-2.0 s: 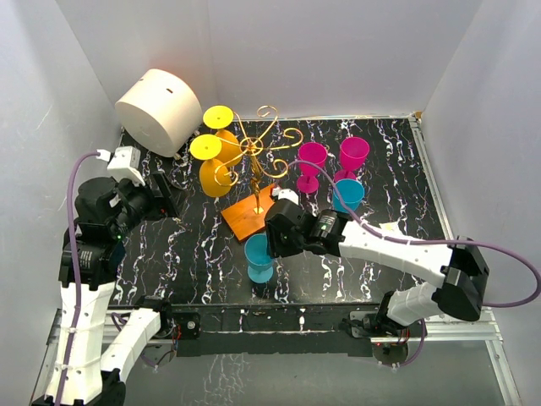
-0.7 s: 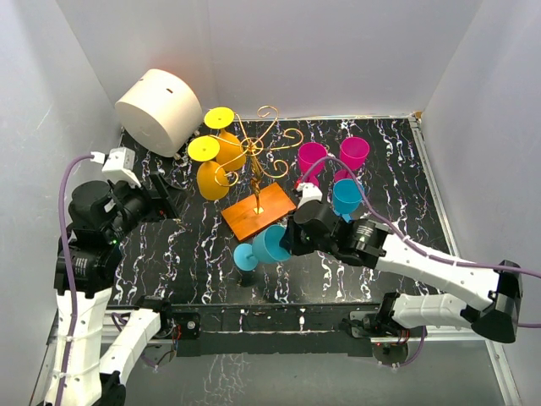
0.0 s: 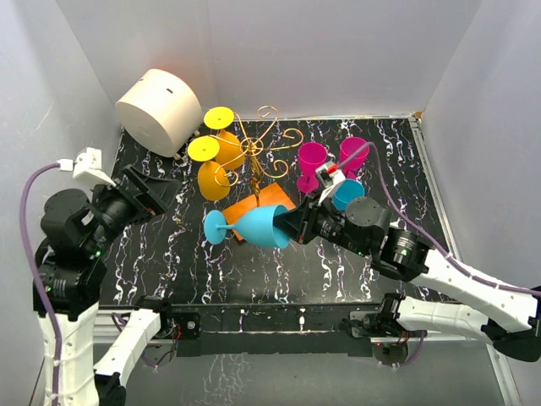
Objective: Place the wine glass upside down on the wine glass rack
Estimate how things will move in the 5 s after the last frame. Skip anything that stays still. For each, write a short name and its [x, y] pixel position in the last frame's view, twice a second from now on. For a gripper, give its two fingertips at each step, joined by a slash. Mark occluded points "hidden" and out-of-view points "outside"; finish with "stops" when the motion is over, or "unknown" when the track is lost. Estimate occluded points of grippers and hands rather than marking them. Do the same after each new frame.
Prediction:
light blue wine glass: [252, 227] [226, 213] [201, 204] [190, 205] [188, 201] [190, 200] [184, 190] [186, 192] [201, 214] [202, 225] [202, 228]
robot's left gripper: [157, 190]/[178, 181] [141, 207]/[149, 189] [157, 217]/[157, 195] [165, 204]/[163, 191] [157, 191]/[156, 186] [161, 179]/[160, 178] [148, 169]/[148, 168] [167, 160]/[167, 160] [200, 193]/[201, 194] [207, 207]/[207, 208] [209, 213]/[209, 214]
robot's right gripper: [271, 219]/[272, 218] [244, 204]/[245, 202] [220, 194]/[221, 193] [208, 195]/[210, 193] [206, 194]/[208, 192] [208, 200]/[210, 199] [217, 218]/[225, 208] [247, 229]/[258, 213] [254, 215]/[268, 203] [227, 206]/[241, 202] [216, 208]/[226, 211]

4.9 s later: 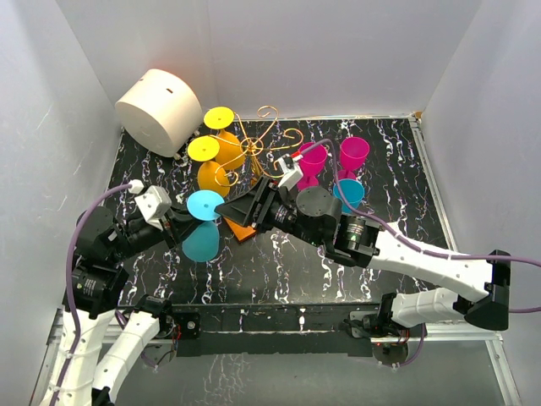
light blue wine glass: [202, 228] [204, 229] [217, 227] [230, 224] [225, 224] [219, 228] [222, 212] [234, 201] [241, 188] [234, 185] [228, 189]
robot's left gripper: [208, 212]/[209, 213] [210, 215]/[211, 217] [187, 214]/[204, 233] [186, 214]/[195, 208] [207, 214]/[210, 209] [210, 210]/[210, 209] [210, 190]/[210, 190] [223, 176]/[223, 176] [230, 162]/[230, 161] [226, 160]/[226, 159] [217, 163]/[217, 163]
robot's right gripper: [217, 207]/[227, 210] [214, 210]/[217, 212] [224, 211]/[225, 212] [234, 217]/[235, 218] [229, 216]/[230, 217] [223, 218]/[225, 220] [264, 198]/[271, 205] [276, 189]/[286, 195] stops

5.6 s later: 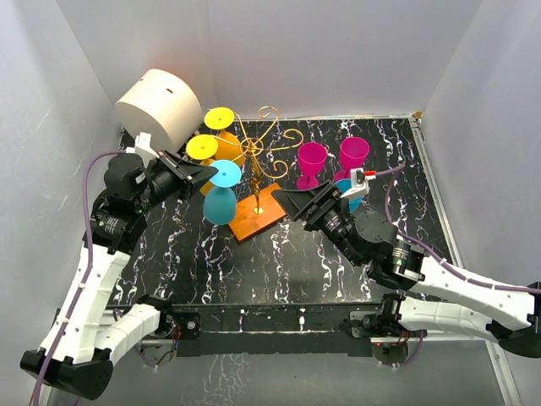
light blue wine glass: [221, 194] [227, 191] [229, 192] [232, 194] [229, 196] [228, 197] [231, 196] stops
robot's left gripper: [216, 169]/[216, 169] [224, 167]/[224, 167] [227, 170]/[228, 169] [227, 179]/[229, 175] [223, 182]/[228, 174] [227, 192]/[232, 183] [227, 202]/[235, 191] [204, 205]/[216, 205] [172, 190]/[190, 192] [163, 170]/[184, 174] [175, 157]/[196, 163]
robot's right gripper: [274, 191]/[286, 197] [270, 191]/[282, 198] [271, 190]/[283, 197] [273, 189]/[284, 196] [286, 184]/[296, 193] [290, 183]/[300, 193] [293, 186]/[305, 196] [337, 191]/[358, 203] [348, 196]/[377, 208] [363, 183]/[388, 197] [361, 196]/[371, 200]

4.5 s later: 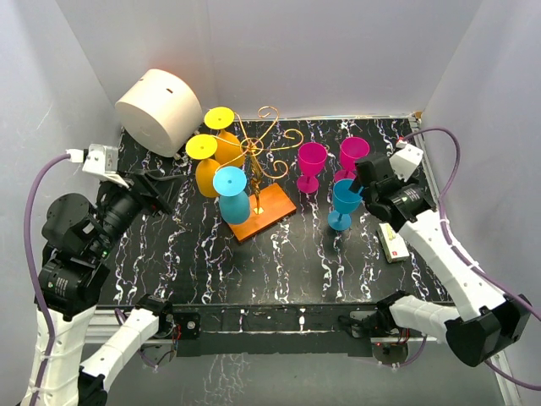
blue wine glass: [345, 202] [345, 202] [347, 195] [368, 170] [362, 147] [350, 123] [345, 122] [339, 122] [336, 124] [320, 129] [282, 152]
robot's left gripper: [163, 171]/[184, 174] [175, 157]/[195, 163] [204, 152]/[222, 160] [237, 151]/[246, 157] [258, 124]/[247, 126] [298, 127]/[289, 118] [315, 114]/[316, 105] [313, 100]/[314, 95] [312, 92]/[312, 91] [298, 96]/[298, 96] [265, 122]/[266, 124]
robot's right gripper: [363, 184]/[389, 197] [361, 195]/[372, 200] [366, 192]/[368, 193] [389, 169]/[391, 170] [390, 141]/[392, 142] [373, 119]/[374, 119] [366, 116]/[368, 116] [356, 126]/[357, 125] [346, 135]/[347, 135] [341, 151]/[349, 148] [334, 166]/[347, 158]

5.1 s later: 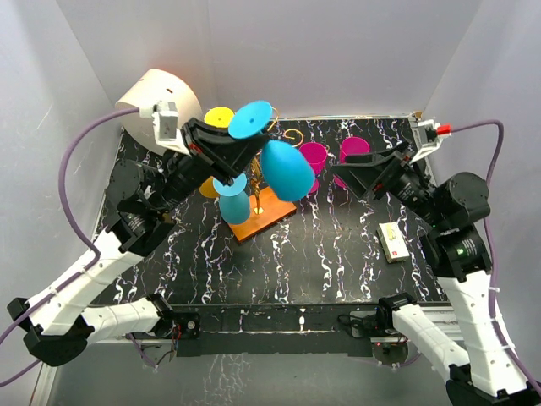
blue wine glass: [277, 156] [280, 190] [291, 188] [303, 186] [308, 182] [311, 177] [310, 181] [308, 179] [303, 172] [298, 165] [282, 163]
robot's left gripper: [268, 132]/[269, 133] [284, 177]/[285, 179] [304, 175]/[304, 177] [312, 174]/[313, 176] [314, 175]/[315, 178] [288, 174]/[296, 189] [293, 169]/[301, 167] [299, 167]/[301, 166] [296, 157]/[296, 157] [288, 145]/[288, 145] [273, 146]/[274, 145]
robot's right gripper: [332, 164]/[345, 156] [326, 166]/[329, 160] [329, 157]/[332, 160] [326, 159]/[327, 163] [324, 162]/[325, 163] [326, 160]/[327, 161] [326, 163]/[326, 164] [324, 165]/[324, 166] [326, 158]/[331, 165] [345, 151]/[356, 162] [346, 149]/[359, 161]

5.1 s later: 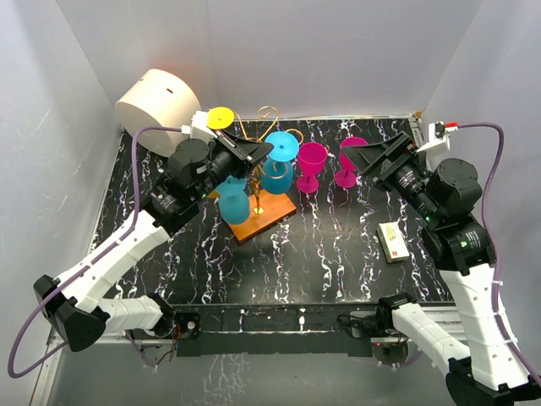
blue wine glass: [279, 163] [275, 163] [272, 172] [273, 181] [277, 181] [280, 174] [279, 175] [280, 181] [283, 190] [281, 187] [279, 185]
robot's left gripper: [270, 145]/[270, 145] [261, 148]/[261, 148] [260, 158]/[261, 157] [261, 163]/[261, 162] [271, 167]/[272, 167] [276, 157]/[277, 157] [272, 157]/[272, 157] [267, 152]/[269, 151] [263, 152]/[266, 150] [261, 147]/[265, 145] [230, 138]/[241, 139]
robot's right gripper: [345, 147]/[359, 159] [340, 146]/[354, 158] [340, 146]/[352, 158] [339, 149]/[351, 161] [339, 150]/[351, 162] [341, 155]/[354, 168] [340, 157]/[353, 169] [340, 157]/[353, 169] [339, 157]/[352, 169] [339, 156]/[352, 169] [349, 159]/[371, 170]

